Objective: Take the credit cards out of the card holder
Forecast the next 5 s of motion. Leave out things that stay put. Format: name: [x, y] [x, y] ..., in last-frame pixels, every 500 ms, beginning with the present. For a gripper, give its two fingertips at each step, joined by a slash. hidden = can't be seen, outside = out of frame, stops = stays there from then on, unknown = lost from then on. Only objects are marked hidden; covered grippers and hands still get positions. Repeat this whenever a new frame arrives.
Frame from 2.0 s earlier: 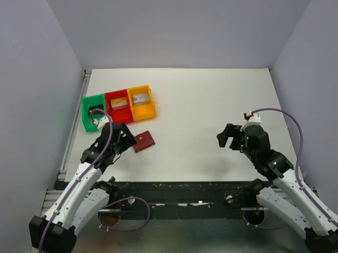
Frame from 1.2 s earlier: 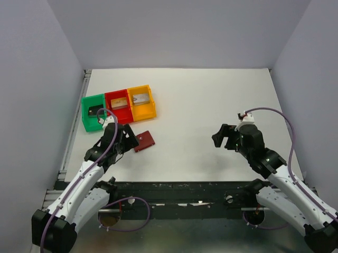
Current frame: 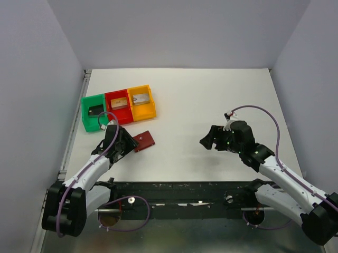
red card holder: [144, 141] [144, 141] [145, 140] [156, 138] [174, 131] [180, 133] [182, 135] [182, 137] [183, 136] [187, 131] [189, 119]
robot's left gripper: [133, 147]/[138, 142] [136, 146]/[138, 144] [138, 144]/[138, 144] [150, 139]/[150, 139] [167, 132]/[167, 132] [171, 133]/[171, 133] [173, 136]/[173, 136] [174, 137]/[174, 137] [174, 135]/[175, 136] [152, 121]/[161, 121] [164, 128]/[169, 127]
robot's right gripper: [201, 141]/[213, 141] [201, 142]/[213, 142] [201, 142]/[213, 142] [197, 141]/[209, 140] [191, 143]/[198, 141] [190, 142]/[196, 140] [189, 140]/[193, 139] [191, 141]/[192, 140] [192, 141]/[192, 141] [194, 139]/[194, 139] [195, 123]/[195, 123]

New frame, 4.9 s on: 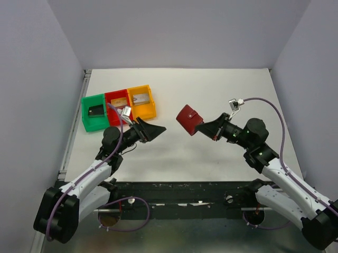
red card holder: [190, 120] [187, 115] [187, 115] [187, 116] [187, 117] [187, 119] [184, 120] [184, 121] [183, 123] stops
robot's left gripper: [160, 128]/[165, 127] [174, 118]/[176, 119] [182, 116]/[183, 116] [182, 114]/[182, 115] [181, 115]/[182, 116] [182, 116]/[182, 116] [178, 115]/[178, 115] [182, 119]/[182, 119] stops
robot's right gripper: [196, 126]/[196, 126] [194, 121]/[194, 121] [193, 122]/[193, 122] [194, 122]/[194, 122] [195, 126]/[195, 126] [195, 129]/[197, 127] [204, 122]/[213, 118] [195, 128]/[207, 121] [189, 126]/[201, 118] [186, 124]/[195, 119] [186, 123]/[193, 118]

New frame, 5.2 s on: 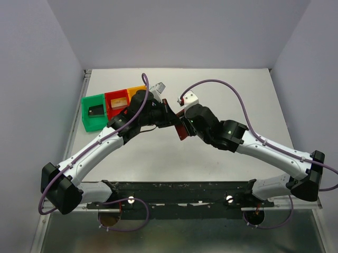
red card holder: [183, 124] [183, 124] [183, 124] [183, 124] [182, 125] [181, 126] [180, 127] [180, 128] [180, 135] stops
robot's left gripper: [182, 121]/[182, 121] [182, 120]/[182, 120] [182, 120]/[182, 120] [182, 120]/[182, 120] [180, 122]/[180, 122] [177, 122]/[177, 122] [173, 116]/[173, 116] [174, 124]/[174, 124] [174, 131]/[174, 131] [174, 131]/[174, 131] [174, 134]/[174, 134]
robot's right gripper: [186, 122]/[191, 119] [187, 121]/[188, 120] [188, 120]/[188, 120] [188, 120]/[188, 120] [196, 122]/[196, 122] [199, 122]/[207, 119] [197, 126]/[208, 119] [196, 124]/[206, 117] [190, 129]/[197, 122] [189, 133]/[195, 126] [186, 130]/[192, 124]

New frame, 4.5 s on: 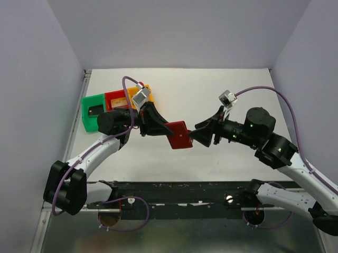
red card holder: [179, 135] [179, 136] [180, 138] [179, 138] [180, 139] [182, 141] [187, 132] [189, 130] [187, 130] [183, 130] [182, 131]
robot's left gripper: [174, 131]/[174, 131] [174, 134]/[174, 134] [175, 134]/[175, 134] [175, 134]/[175, 134] [176, 133]/[175, 133] [179, 117]/[173, 131] [159, 89]/[169, 96] [156, 117]/[164, 118] [160, 114]/[165, 123] [162, 118]/[163, 130] [168, 125]/[167, 131]
robot's right gripper: [189, 133]/[195, 126] [186, 131]/[192, 124] [185, 132]/[190, 125] [183, 133]/[185, 129] [185, 132]/[185, 132] [187, 136]/[187, 136] [200, 129]/[200, 129] [203, 128]/[203, 128] [201, 130]/[201, 130] stops

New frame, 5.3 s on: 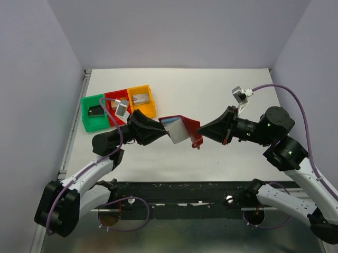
robot's left gripper: [167, 125]/[166, 131] [164, 129]/[164, 132] [164, 132]/[164, 132] [164, 129]/[164, 129] [168, 126]/[168, 126] [171, 125]/[171, 125] [173, 124]/[173, 124] [174, 126]/[174, 126] [175, 126]/[175, 126] [175, 126]/[175, 126] [170, 125]/[174, 130]
robot's right gripper: [197, 129]/[197, 129] [197, 128]/[197, 128] [196, 129]/[196, 129] [194, 132]/[198, 126] [193, 134]/[202, 125] [194, 129]/[206, 120] [192, 125]/[205, 116] [192, 126]/[205, 117] [190, 125]/[203, 116] [193, 132]/[198, 128] [195, 133]/[195, 133]

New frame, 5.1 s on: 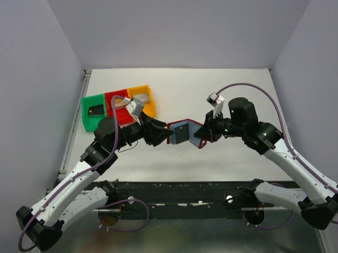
red card holder: [186, 133] [180, 136] [179, 137] [177, 141] [177, 142] [180, 143] [180, 143] [180, 143] [179, 143] [181, 142] [183, 142]
robot's left gripper: [168, 124]/[174, 131] [151, 123]/[164, 129] [150, 129]/[162, 134] [153, 132]/[164, 137] [154, 133]/[166, 138] [155, 134]/[167, 139] [155, 133]/[166, 137] [155, 136]/[163, 138] [158, 138]/[163, 139] [158, 138]/[164, 139] [166, 138]/[166, 139]
robot's right gripper: [195, 134]/[195, 134] [188, 138]/[188, 138] [184, 139]/[184, 139] [185, 142]/[185, 142] [185, 141]/[190, 141] [192, 140]/[200, 140] [185, 131]/[188, 130] [181, 150]/[183, 150] [185, 154]/[187, 153] [190, 148]/[193, 148] [184, 131]/[188, 130]

